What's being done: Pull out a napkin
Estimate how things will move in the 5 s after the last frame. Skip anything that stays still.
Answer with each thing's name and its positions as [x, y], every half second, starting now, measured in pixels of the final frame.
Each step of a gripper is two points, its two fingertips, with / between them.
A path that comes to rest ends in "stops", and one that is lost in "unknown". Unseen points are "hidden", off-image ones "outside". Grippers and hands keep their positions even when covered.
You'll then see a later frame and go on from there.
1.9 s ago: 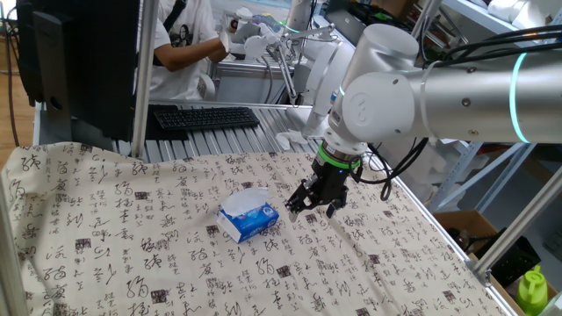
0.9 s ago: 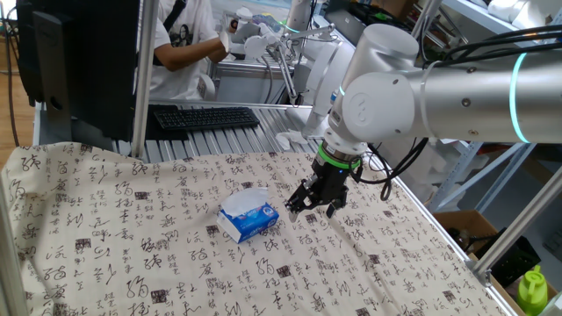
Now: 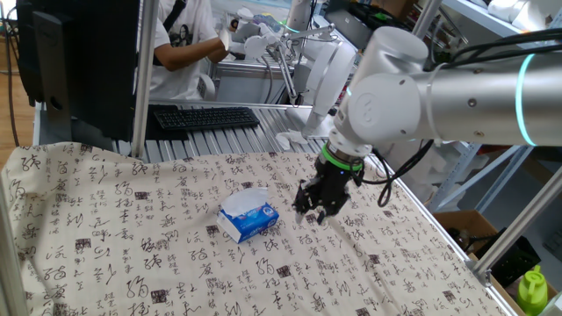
gripper: [297, 221]/[318, 223] [305, 223]/[308, 223] [307, 223]/[307, 223] [304, 221]/[304, 221] [298, 217]/[298, 217] [289, 212]/[289, 212] [280, 209]/[280, 209] [272, 205]/[272, 205] [266, 200]/[266, 200] [261, 193]/[261, 193] [261, 194]/[261, 194]

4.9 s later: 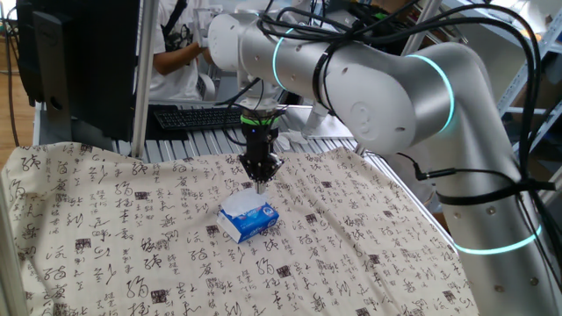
gripper: [261, 193]/[261, 193] [261, 194]/[261, 194] [260, 194]/[260, 194] [261, 194]/[261, 194] [260, 193]/[260, 193] [261, 195]/[261, 195] [260, 193]/[260, 193] [261, 194]/[261, 194] [260, 193]/[260, 193] [254, 189]/[254, 189] [249, 186]/[249, 186]

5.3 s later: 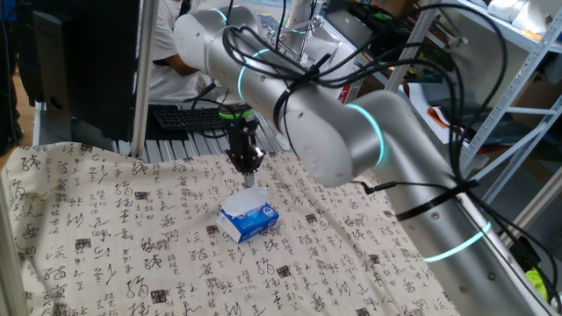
gripper: [250, 185]/[250, 185] [250, 184]/[250, 184] [251, 184]/[251, 184] [255, 183]/[255, 183] [258, 182]/[261, 183] [264, 183]/[267, 184] [271, 185]/[274, 185] [278, 187]/[281, 188] [284, 191]/[287, 191] [283, 194]/[298, 195] [286, 198]/[304, 198]

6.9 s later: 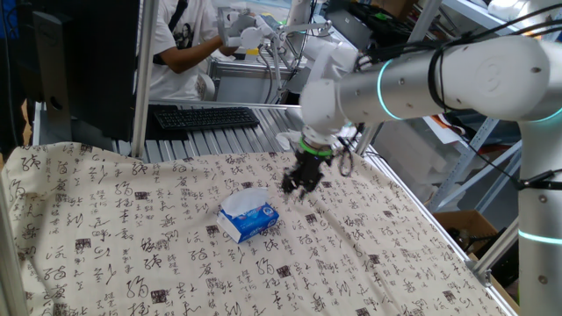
gripper: [283, 199]/[299, 198] [268, 188]/[276, 188] [263, 182]/[263, 182] [261, 181]/[261, 181] [261, 181]/[261, 181] [259, 182]/[259, 182] [259, 183]/[259, 183] [258, 183]/[259, 183] [253, 181]/[259, 183] [253, 183]/[258, 185] [248, 180]/[253, 182]

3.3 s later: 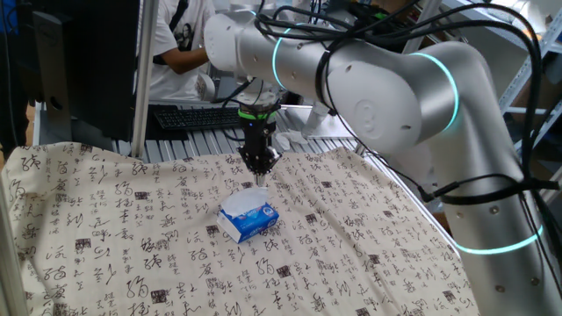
gripper: [259, 184]/[259, 184] [254, 181]/[259, 183] [254, 183]/[259, 185] [249, 180]/[254, 181] [249, 182]/[254, 183] [247, 183]/[253, 185] [247, 185]/[252, 186] [246, 191]/[257, 195] [247, 193]/[257, 197] [247, 193]/[254, 195] [253, 197]/[253, 197]

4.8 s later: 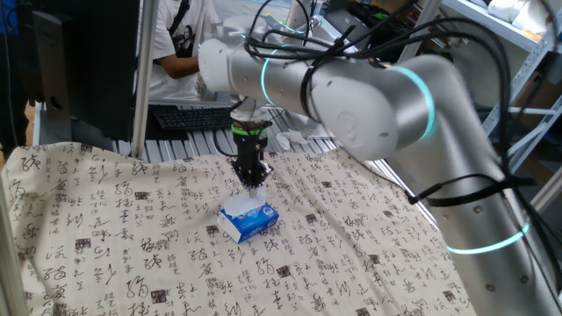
white napkin: [244, 203] [246, 202] [248, 201] [252, 197] [254, 195] [254, 193] [255, 192] [257, 190] [261, 188] stops
gripper: [253, 198]/[254, 198] [252, 194]/[252, 194] [260, 191]/[260, 191] [262, 182]/[262, 182] [269, 180]/[269, 180] [272, 176]/[272, 176] [275, 173]/[275, 173] [278, 164]/[278, 164] stops

